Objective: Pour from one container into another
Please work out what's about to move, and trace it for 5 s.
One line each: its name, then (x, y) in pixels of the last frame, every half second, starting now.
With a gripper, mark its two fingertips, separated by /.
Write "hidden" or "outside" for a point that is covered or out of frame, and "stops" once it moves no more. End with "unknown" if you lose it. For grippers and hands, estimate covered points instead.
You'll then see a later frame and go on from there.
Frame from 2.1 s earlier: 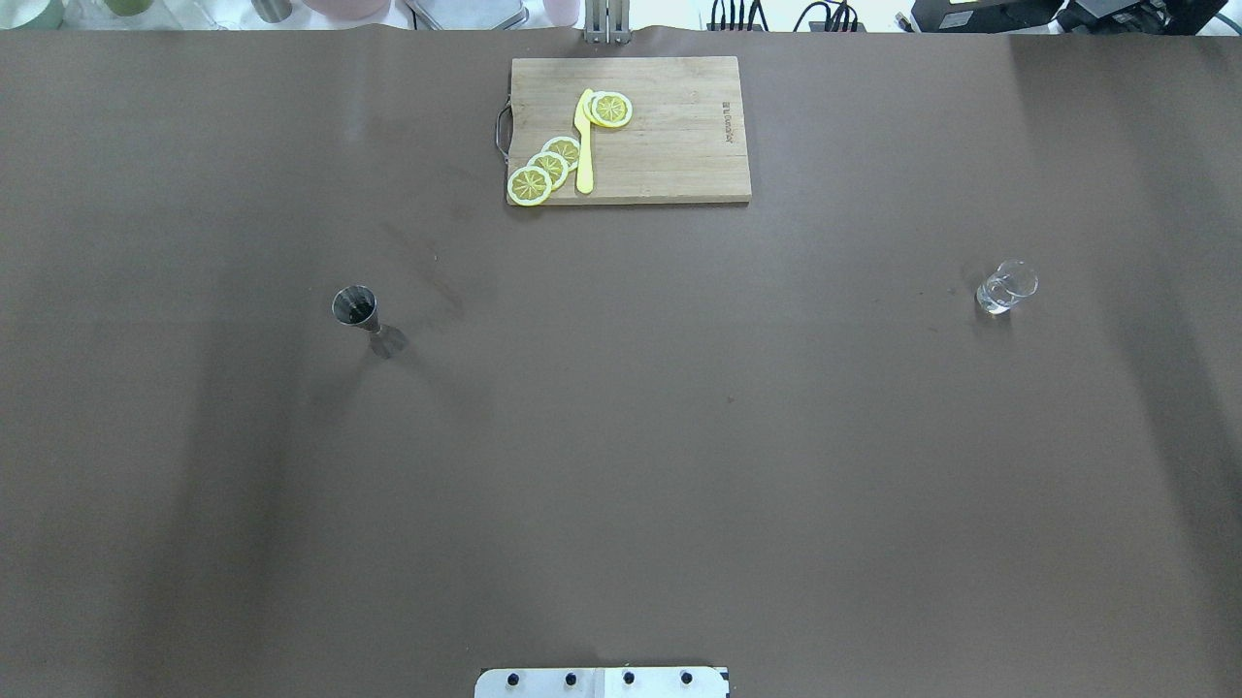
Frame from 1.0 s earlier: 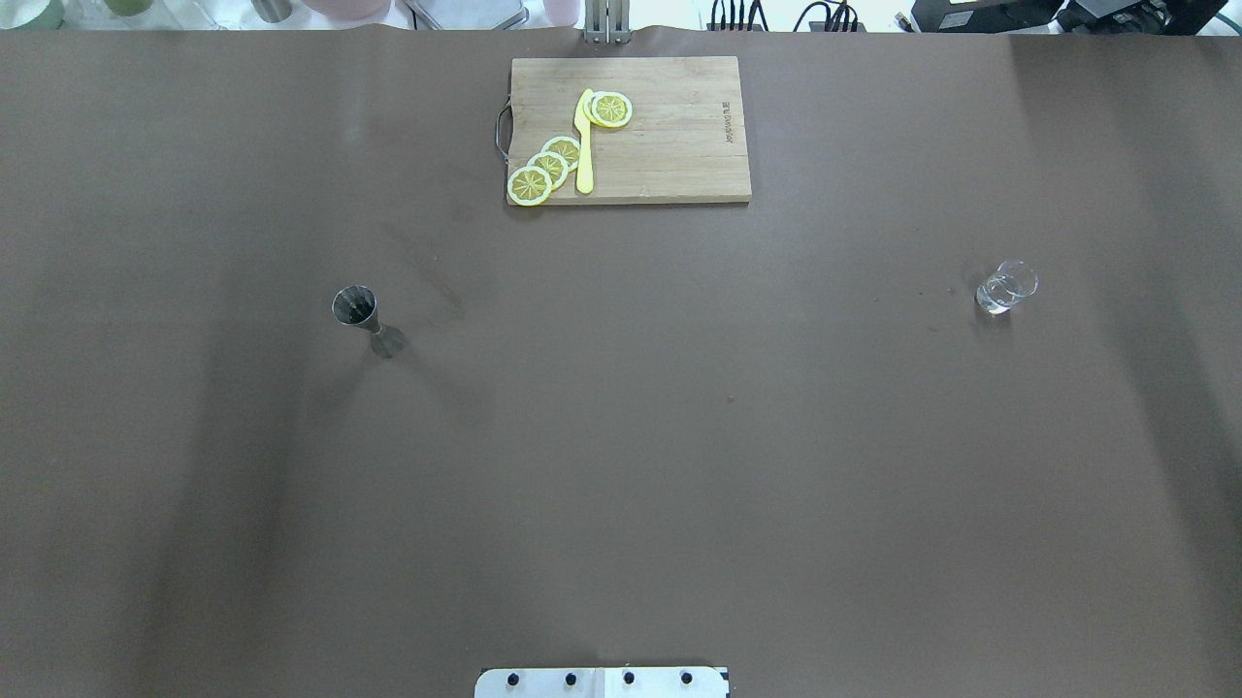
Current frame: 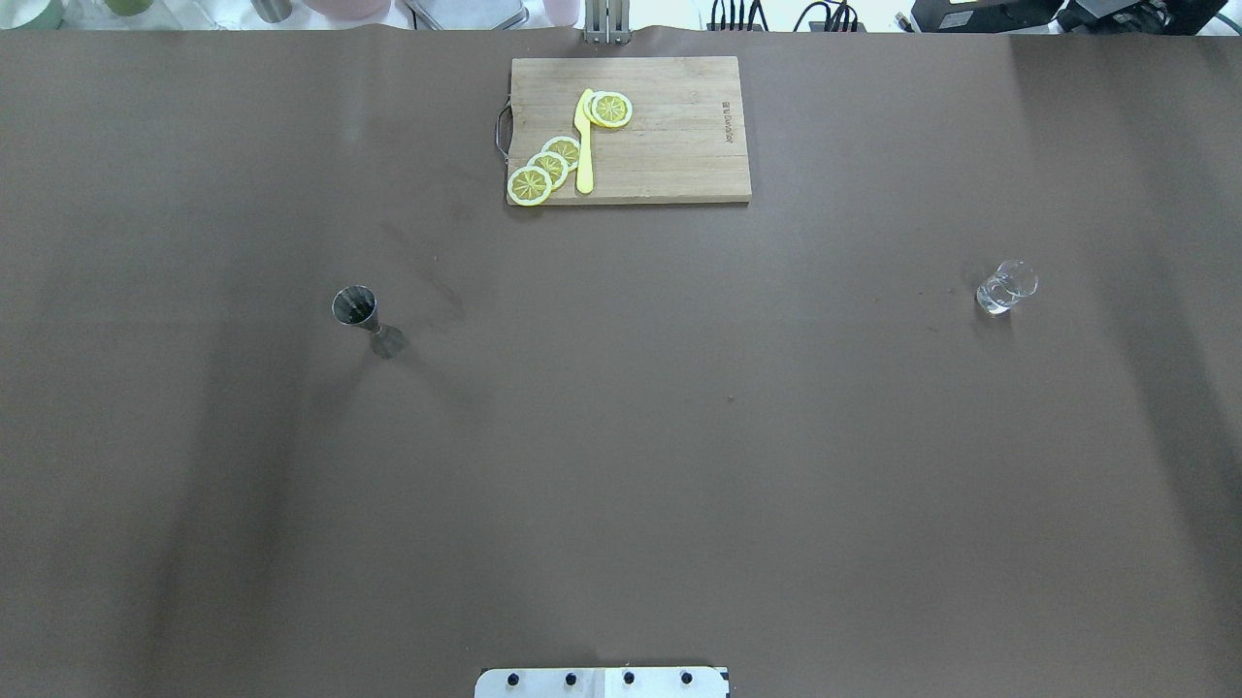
robot's left gripper: outside outside outside outside outside outside outside outside/(22, 300) (22, 311)/(101, 294) (112, 325)/(193, 302) (209, 377)/(294, 355)
robot's right gripper: outside outside outside outside outside outside outside outside outside (1198, 351)/(1238, 321) (1112, 336)/(1149, 297)

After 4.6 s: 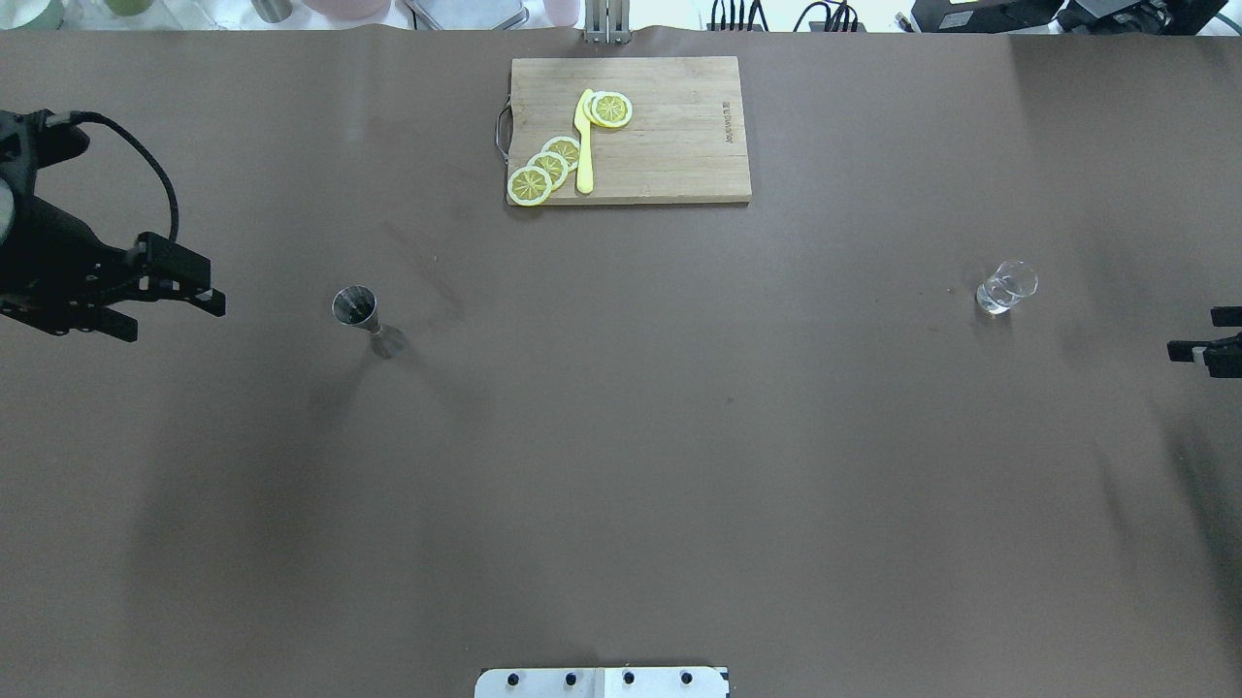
robot's left gripper: (138, 332)/(220, 309) (234, 393)/(319, 372) (310, 467)/(392, 454) (329, 492)/(406, 490) (339, 452)/(418, 451) (345, 426)/(424, 423) (354, 406)/(429, 397) (321, 368)/(395, 355) (334, 360)/(406, 347) (333, 333)/(405, 319) (330, 322)/(403, 309)
robot's right gripper: (1175, 349)/(1215, 318) (1102, 336)/(1137, 294) (1091, 344)/(1119, 292) (1082, 354)/(1104, 298) (1085, 358)/(1105, 301) (1095, 357)/(1113, 297) (1081, 340)/(1099, 280) (1069, 330)/(1087, 269) (1062, 324)/(1081, 261) (1033, 319)/(1051, 259) (1015, 315)/(1033, 257)

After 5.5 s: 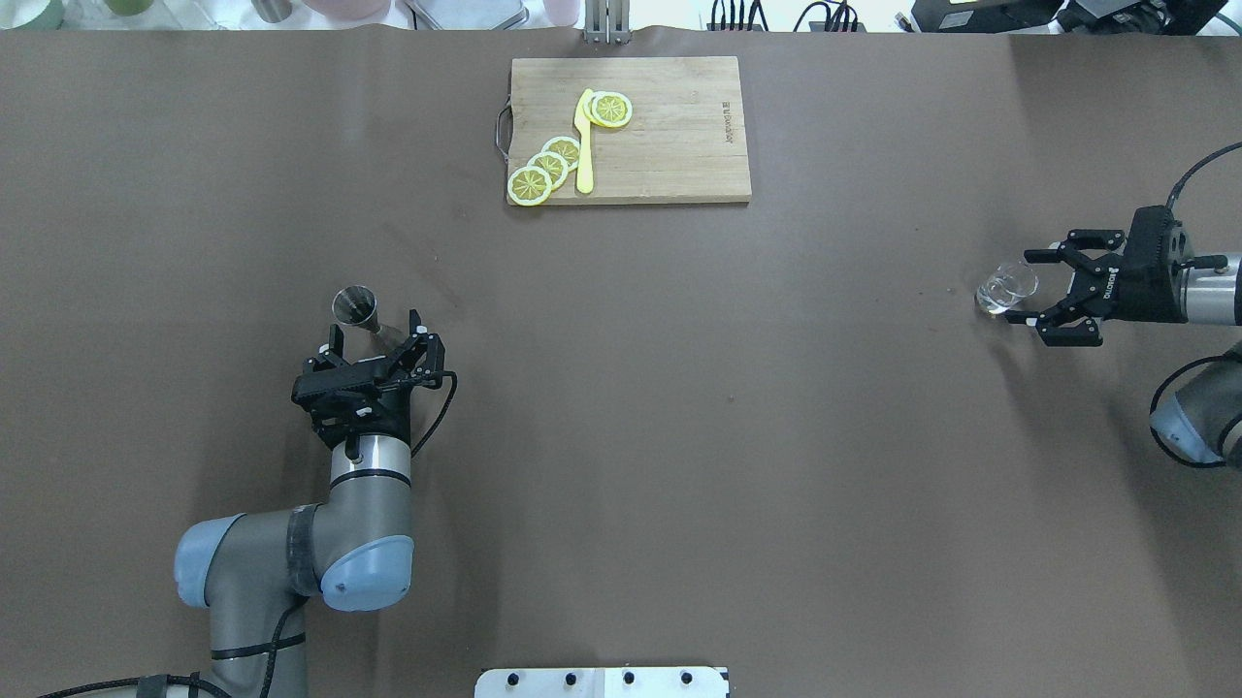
metal jigger: (367, 320) (367, 320) (367, 320) (367, 320) (367, 320) (367, 320) (367, 320) (366, 319) (363, 301) (381, 262) (453, 232)
small clear glass: (1005, 289) (1005, 289) (1005, 289) (1006, 288) (1007, 286) (1008, 284) (1008, 282) (1008, 282) (1004, 282) (994, 269) (972, 237)
robot's left gripper: (342, 326)/(413, 313) (338, 325)/(409, 311) (341, 335)/(411, 322) (344, 334)/(409, 322) (343, 327)/(402, 316) (338, 318)/(397, 307) (349, 315)/(399, 305) (366, 309)/(384, 305) (363, 294)/(380, 291) (363, 249)/(381, 247) (448, 220)/(466, 223)
robot's right gripper: (1005, 315)/(1023, 259) (996, 312)/(1014, 258) (988, 309)/(1006, 256) (985, 302)/(1002, 256) (984, 300)/(1000, 257) (984, 295)/(998, 257) (985, 294)/(998, 262) (989, 299)/(1003, 266) (989, 296)/(1001, 268) (979, 285)/(992, 256) (950, 251)/(964, 222)

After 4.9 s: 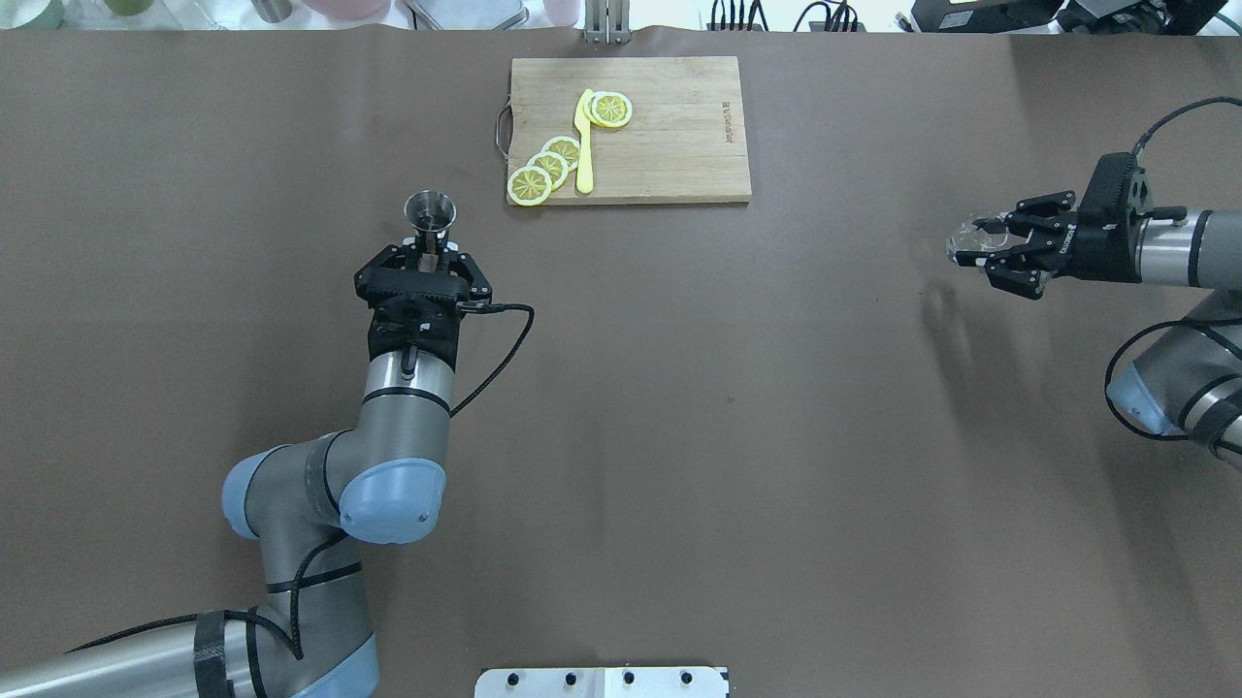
metal jigger: (435, 231) (532, 236) (602, 268) (651, 289) (678, 296) (706, 311) (714, 320) (722, 330) (705, 338) stops
small clear glass: (978, 242) (943, 211) (933, 201) (926, 200) (903, 196) (862, 194) (839, 219) (815, 244) (815, 260) (807, 259) (798, 264)
robot's left gripper: (427, 225)/(445, 227) (527, 232)/(544, 238) (601, 277)/(618, 284) (648, 295)/(664, 303) (675, 297)/(691, 307) (704, 318)/(719, 330) (718, 329)/(732, 342) (722, 336)/(735, 348) (708, 340)/(721, 354) (702, 352)/(714, 365) (703, 351)/(715, 363)
robot's right gripper: (957, 258)/(971, 230) (920, 228)/(934, 198) (917, 227)/(924, 190) (915, 229)/(914, 188) (900, 229)/(894, 186) (854, 227)/(846, 182) (825, 256)/(816, 211) (816, 279)/(805, 234) (819, 295)/(802, 250) (811, 294)/(794, 250) (804, 291)/(788, 247)

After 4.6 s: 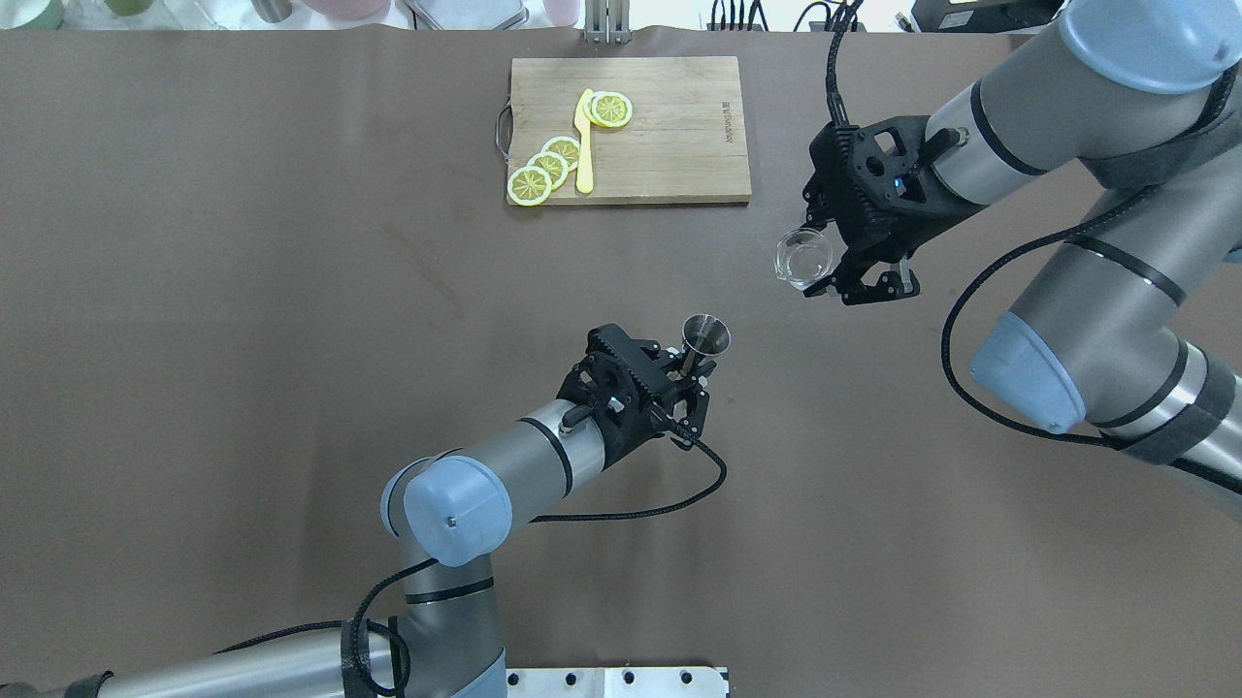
small clear glass: (805, 258) (796, 266) (787, 273) (781, 279) (780, 281) (779, 281) (778, 282) (778, 285) (781, 292) (774, 297) (766, 304)
robot's right gripper: (808, 293)/(792, 249) (802, 290)/(786, 246) (791, 302)/(776, 257) (790, 314)/(775, 269) (791, 314)/(776, 268) (790, 313)/(776, 268) (786, 312)/(772, 267) (790, 315)/(776, 270) (796, 322)/(783, 277) (788, 329)/(774, 283) (786, 335)/(772, 290)

